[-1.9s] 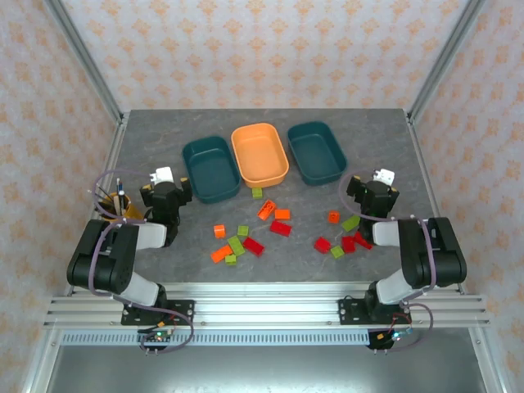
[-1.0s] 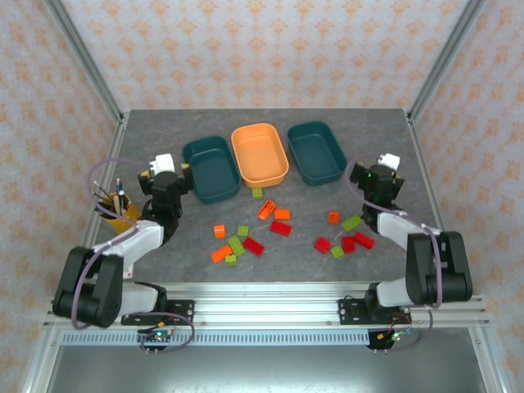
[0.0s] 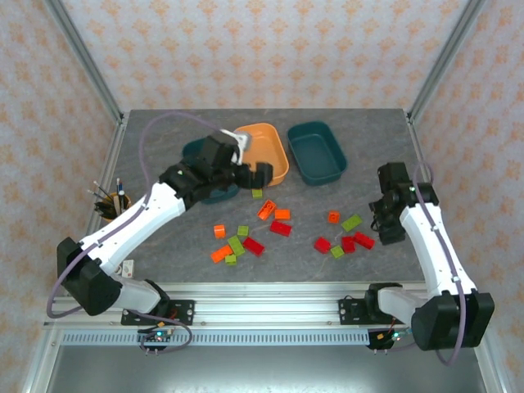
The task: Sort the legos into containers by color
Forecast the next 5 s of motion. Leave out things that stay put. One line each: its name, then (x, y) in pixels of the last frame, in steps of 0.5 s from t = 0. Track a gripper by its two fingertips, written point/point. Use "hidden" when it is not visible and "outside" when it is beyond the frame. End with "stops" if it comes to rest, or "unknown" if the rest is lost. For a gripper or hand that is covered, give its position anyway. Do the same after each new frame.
long red lego brick: (363, 240) (363, 240) (363, 240) (367, 230) (362, 215) (345, 193) (328, 172) (318, 159) stops
small orange lego brick: (219, 232) (219, 232) (219, 232) (219, 232) (219, 232) (219, 232) (219, 232) (219, 232) (219, 223) (218, 202) (217, 181)
robot's left gripper: (239, 166)/(268, 170) (261, 191)/(286, 205) (261, 191)/(286, 205) (261, 191)/(286, 204) (240, 169)/(268, 169) (229, 128)/(256, 117) (238, 139)/(263, 130) (210, 203)/(233, 196) (206, 233)/(228, 228) (215, 232)/(224, 230) (216, 196)/(225, 194)
robot's right gripper: (379, 215)/(386, 236) (359, 230)/(362, 251) (364, 228)/(364, 246) (361, 236)/(361, 245) (359, 177)/(361, 182) (318, 150)/(322, 154) (311, 155)/(321, 162) (282, 154)/(303, 159) (267, 215)/(286, 213) (265, 212)/(283, 210) (268, 196)/(288, 195)

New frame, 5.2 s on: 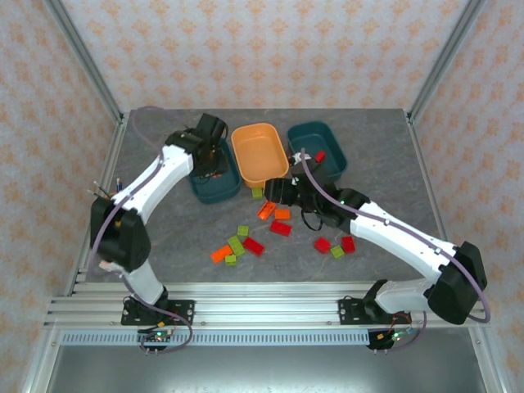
long green lego brick: hidden (351, 223) (351, 223) (351, 223) (348, 214) (329, 197) (263, 158) (260, 165) stops
robot's left gripper: (211, 172)/(220, 169) (207, 178)/(221, 174) (208, 154)/(231, 148) (242, 181)/(266, 178) (245, 182)/(268, 179) (242, 169)/(264, 163) (218, 156)/(239, 144) (214, 170)/(235, 159) (240, 195)/(262, 193) (259, 214)/(281, 218) (260, 214)/(282, 217)
robot's right gripper: (269, 186)/(289, 186) (283, 177)/(303, 183) (354, 198)/(369, 215) (349, 218)/(361, 232) (352, 222)/(358, 230) (329, 182)/(336, 188) (258, 155)/(265, 157) (256, 159)/(270, 163) (310, 176)/(328, 186) (338, 235)/(358, 247) (339, 241)/(356, 249)

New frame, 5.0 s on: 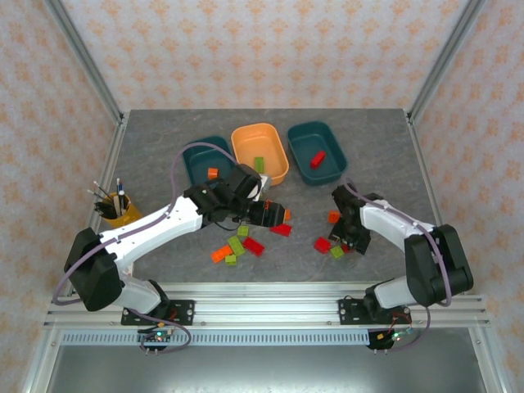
medium red lego brick: (348, 244) (345, 239) (342, 207) (326, 158) hidden hidden (323, 165) (323, 165) (323, 165) hidden hidden
long orange lego brick: (266, 210) (266, 210) (266, 210) (266, 210) (266, 210) (266, 210) (266, 210) (266, 210) hidden hidden (225, 174)
robot's left gripper: (260, 214)/(281, 217) (263, 212)/(284, 215) (268, 193)/(290, 195) (253, 155)/(274, 149) (250, 164)/(271, 159) (251, 193)/(270, 194) (254, 211)/(269, 219) (257, 213)/(270, 220) (261, 211)/(267, 215) (234, 182)/(242, 184) (222, 180)/(230, 179)
robot's right gripper: (339, 241)/(356, 249) (343, 239)/(352, 244) (344, 191)/(352, 196) (327, 155)/(333, 159) (321, 157)/(334, 164) (303, 165)/(318, 173) (308, 203)/(323, 212) (310, 206)/(325, 215) (309, 206)/(324, 215) (297, 194)/(312, 202) (272, 173)/(287, 179)

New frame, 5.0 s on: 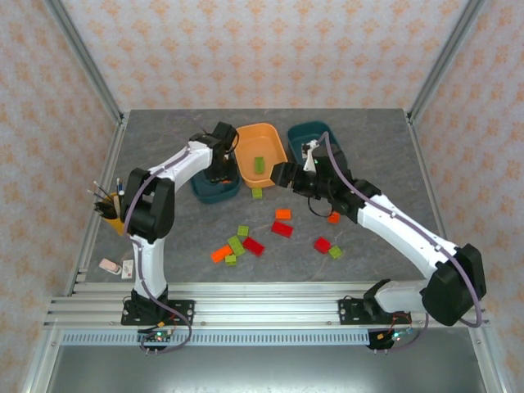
small green lego brick: (335, 252) (335, 252) (335, 252) (335, 252) (337, 255) (310, 216) (275, 167) (271, 162) (275, 165) stops
robot's left gripper: (222, 180)/(230, 179) (217, 182)/(232, 180) (226, 164)/(246, 163) (254, 203)/(273, 207) (256, 204)/(275, 207) (258, 206)/(278, 207) (212, 170)/(232, 159) (211, 169)/(232, 158) (208, 183)/(229, 173) (202, 210)/(222, 202) (203, 248)/(221, 242)
robot's right gripper: (272, 173)/(287, 179) (288, 177)/(304, 183) (338, 223)/(353, 238) (334, 243)/(344, 260) (337, 251)/(342, 260) (332, 215)/(337, 221) (272, 160)/(279, 163) (269, 160)/(279, 162) (259, 149)/(274, 152) (279, 168)/(295, 170) (274, 208)/(289, 205)

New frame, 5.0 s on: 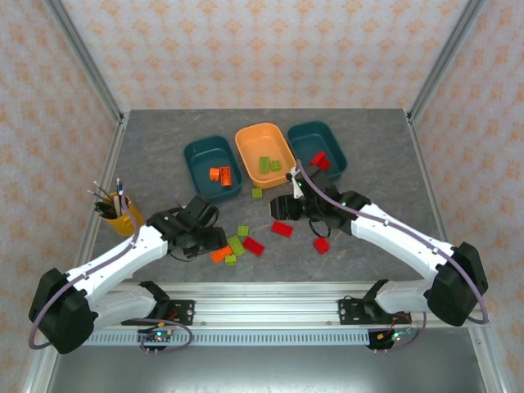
long orange lego brick: (221, 254) (221, 254) (221, 254) (221, 251) (220, 245) (218, 239) (218, 236) (218, 235) (216, 216) (212, 187) (208, 164)
robot's left gripper: (203, 249)/(221, 243) (197, 265)/(209, 246) (219, 259)/(227, 234) (223, 260)/(230, 235) (220, 254)/(225, 232) (214, 245)/(216, 227) (215, 243)/(217, 228) (215, 241)/(216, 233) (210, 231)/(212, 224) (204, 176)/(209, 170) (199, 166)/(205, 163)
robot's right gripper: (274, 208)/(289, 205) (272, 210)/(288, 208) (272, 212)/(287, 209) (272, 212)/(288, 210) (272, 213)/(288, 211) (273, 213)/(288, 210) (273, 213)/(288, 210) (271, 211)/(286, 209) (263, 200)/(278, 198) (261, 157)/(278, 158) (256, 145)/(272, 150)

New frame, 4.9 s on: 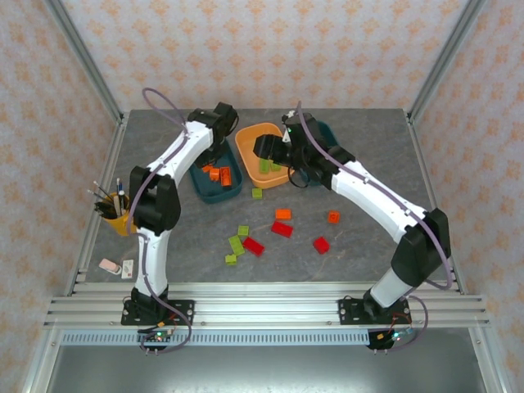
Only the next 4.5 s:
long orange lego brick: (209, 163) (207, 170) (205, 177) (205, 177) (205, 177) (205, 177) hidden hidden hidden (205, 177)
medium red lego brick: (321, 245) (321, 245) (321, 245) (321, 244) (320, 243) (319, 236) (319, 196) (319, 156) (315, 162) (310, 169)
robot's left gripper: (199, 163)/(205, 159) (199, 171)/(205, 169) (196, 168)/(210, 163) (228, 171)/(255, 167) (241, 210)/(270, 213) (241, 212)/(270, 215) (242, 210)/(270, 211) (243, 173)/(271, 168) (248, 158)/(276, 152) (246, 162)/(274, 157)
robot's right gripper: (257, 146)/(273, 151) (257, 148)/(273, 154) (274, 160)/(290, 167) (324, 227)/(339, 243) (321, 234)/(334, 252) (314, 236)/(327, 251) (318, 222)/(327, 230) (317, 150)/(326, 157) (309, 161)/(317, 168) (305, 160)/(317, 172)

